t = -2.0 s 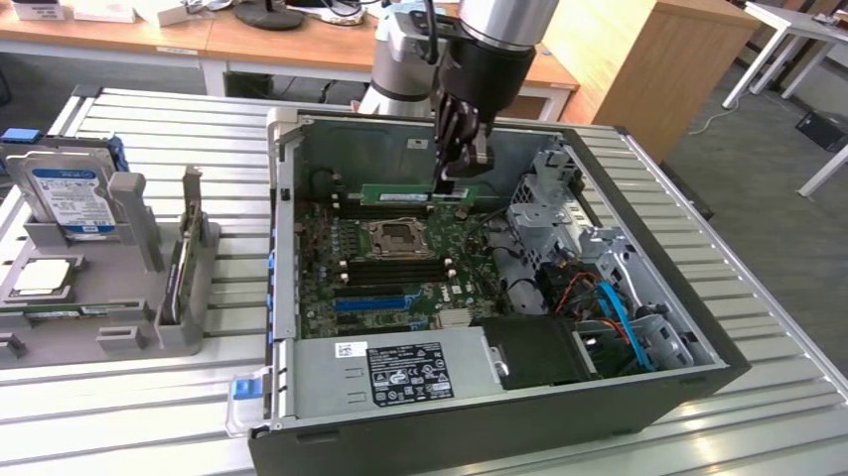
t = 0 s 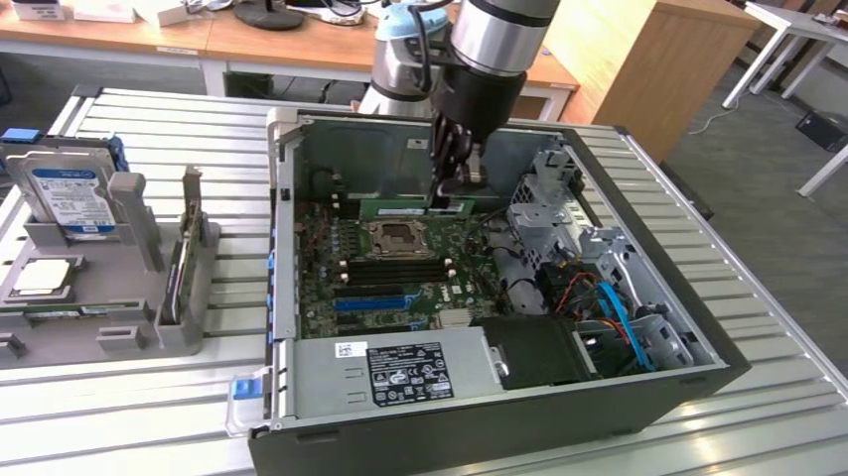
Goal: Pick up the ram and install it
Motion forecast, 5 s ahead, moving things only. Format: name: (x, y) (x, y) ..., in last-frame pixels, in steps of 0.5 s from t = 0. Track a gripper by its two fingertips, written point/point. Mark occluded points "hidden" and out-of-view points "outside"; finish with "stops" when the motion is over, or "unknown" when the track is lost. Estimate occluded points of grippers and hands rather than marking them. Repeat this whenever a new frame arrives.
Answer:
green RAM stick: (416, 208) (416, 210) (415, 213) (415, 216) (415, 220) (414, 224) (414, 226) (413, 229) stops
black robot gripper: (439, 209)/(439, 202) (438, 212)/(438, 205) (437, 214)/(437, 207) (437, 216)/(437, 210) (436, 220)/(436, 214) (436, 223)/(436, 217) (435, 225)/(435, 219) (434, 227)/(434, 221) stops

